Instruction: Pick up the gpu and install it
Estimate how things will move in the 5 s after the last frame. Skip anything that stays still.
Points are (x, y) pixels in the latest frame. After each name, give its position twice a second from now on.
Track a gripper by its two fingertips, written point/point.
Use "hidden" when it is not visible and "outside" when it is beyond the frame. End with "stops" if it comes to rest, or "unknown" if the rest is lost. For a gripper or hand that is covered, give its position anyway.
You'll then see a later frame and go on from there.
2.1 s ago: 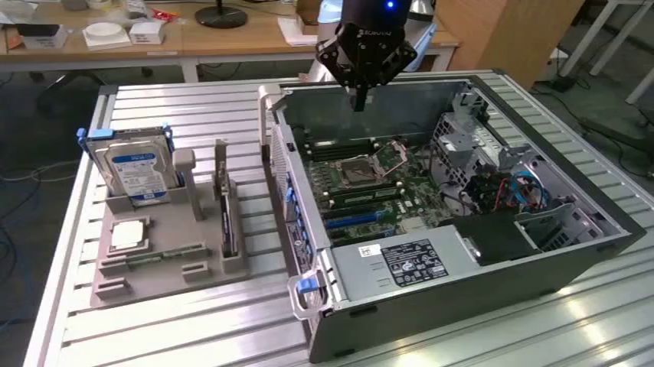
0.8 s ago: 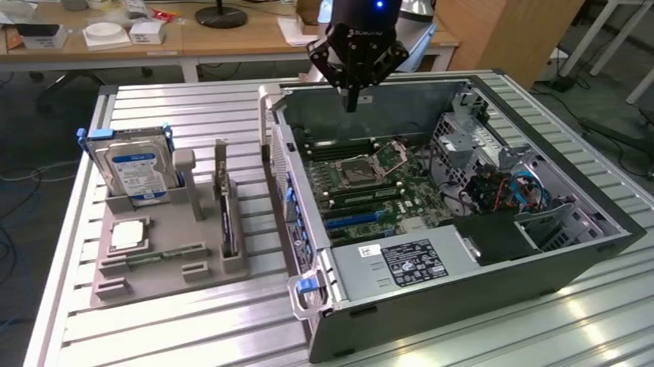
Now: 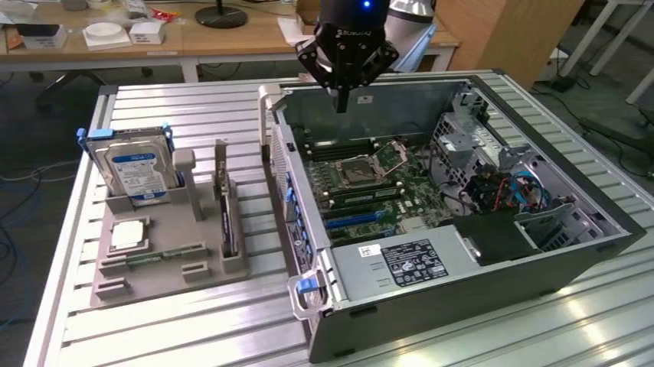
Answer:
gripper: (338, 111)/(338, 111) (334, 111)/(334, 111) (330, 111)/(330, 111) (326, 112)/(326, 112) (322, 112)/(322, 112) (318, 112)/(318, 112) (314, 113)/(314, 113) (311, 113)/(310, 113) (307, 113)/(306, 114) (303, 114)/(302, 114) (299, 114)/(299, 114)

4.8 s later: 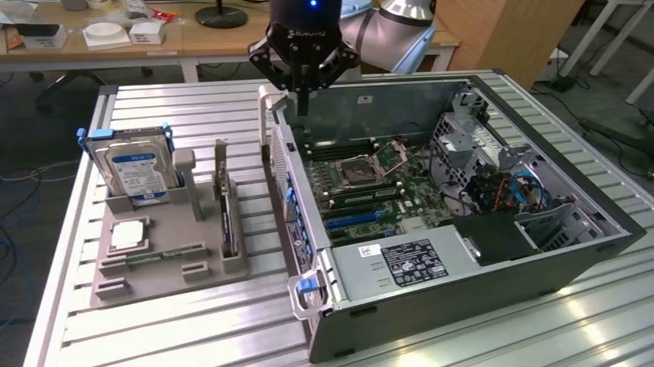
gripper: (300, 114)/(300, 114) (297, 114)/(296, 114) (293, 115)/(293, 115) (290, 115)/(290, 115) (286, 115)/(286, 115) (282, 116)/(282, 116) (277, 116)/(277, 116) (273, 117)/(273, 117) (269, 117)/(268, 117) (265, 117)/(265, 117) (261, 118)/(261, 118)

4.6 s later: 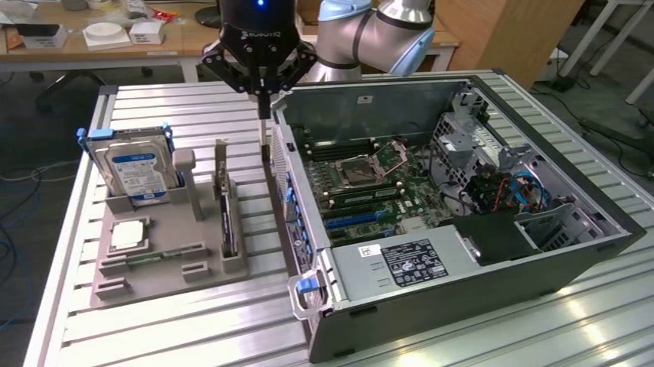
gripper: (264, 117)/(264, 117) (260, 118)/(260, 118) (257, 118)/(257, 118) (254, 118)/(254, 118) (250, 119)/(249, 119) (245, 119)/(245, 119) (241, 120)/(241, 120) (237, 120)/(236, 120) (232, 120)/(232, 120) (227, 121)/(227, 121) (223, 121)/(222, 121)

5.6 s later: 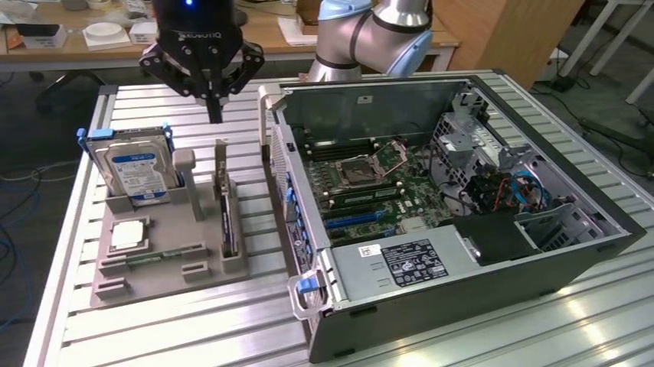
gripper: (217, 122)/(216, 122) (212, 122)/(212, 122) (207, 123)/(207, 123) (202, 123)/(202, 123) (200, 123)/(200, 123) (200, 123)/(200, 123) (200, 123)/(200, 123) (200, 123)/(200, 123) (205, 123)/(194, 124) (212, 122)/(186, 124) (220, 121)/(178, 123)

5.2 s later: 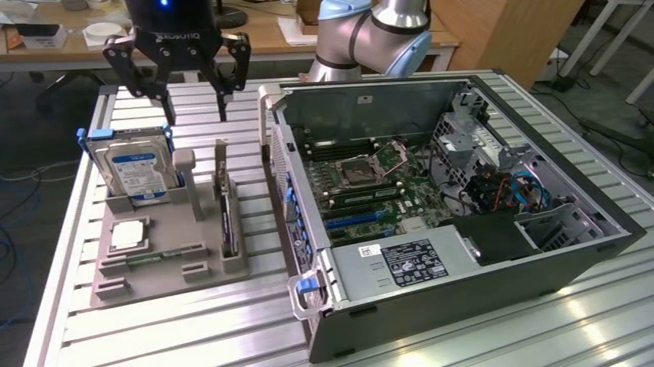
gripper: (221, 120)/(176, 124) (221, 121)/(175, 126) (222, 127)/(177, 133) (222, 133)/(178, 139) (223, 136)/(179, 142) (226, 137)/(182, 143) (228, 139)/(185, 145) (229, 142)/(186, 148) (230, 146)/(187, 152) (231, 149)/(188, 155) (232, 153)/(190, 158)

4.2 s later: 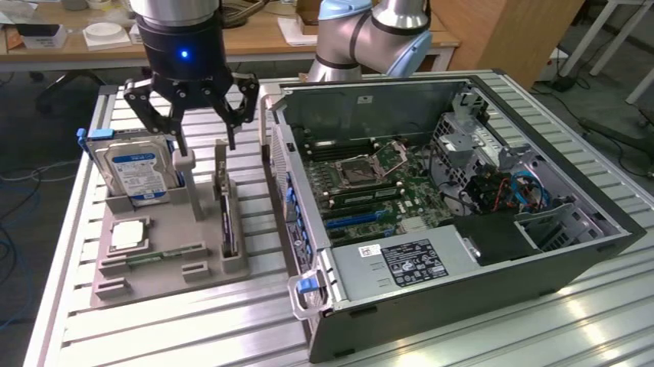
gripper: (230, 148)/(187, 153) (231, 151)/(189, 156) (232, 154)/(190, 160) (233, 158)/(191, 164) (234, 162)/(192, 167) (234, 165)/(193, 171) (235, 170)/(194, 175) (236, 174)/(195, 180) stops

